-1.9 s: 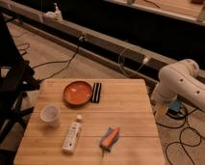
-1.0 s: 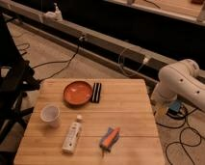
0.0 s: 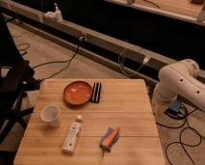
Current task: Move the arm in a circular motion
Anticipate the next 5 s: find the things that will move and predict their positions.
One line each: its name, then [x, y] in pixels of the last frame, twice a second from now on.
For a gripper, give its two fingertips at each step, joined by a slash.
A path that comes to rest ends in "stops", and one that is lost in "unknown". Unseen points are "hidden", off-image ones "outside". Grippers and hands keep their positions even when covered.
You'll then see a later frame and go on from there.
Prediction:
robot's right gripper: [156, 113]/[153, 103] [154, 106]/[154, 105] [145, 94]/[145, 92] [123, 89]/[123, 88] [110, 105]/[109, 104] [135, 117]/[134, 116] [145, 101]/[144, 99] [124, 91]/[123, 90] [109, 101]/[108, 100] [123, 111]/[122, 110] [143, 106]/[142, 105]

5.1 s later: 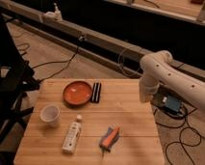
robot's right gripper: [142, 103]/[141, 102] [124, 94]/[124, 93] [107, 101]/[106, 100] [121, 113]/[120, 112] [140, 105]/[140, 104] [126, 94]/[125, 93] [106, 100]/[105, 99] [118, 113]/[118, 112] [144, 107]/[143, 106] [125, 92]/[124, 91] [106, 103]/[106, 102]

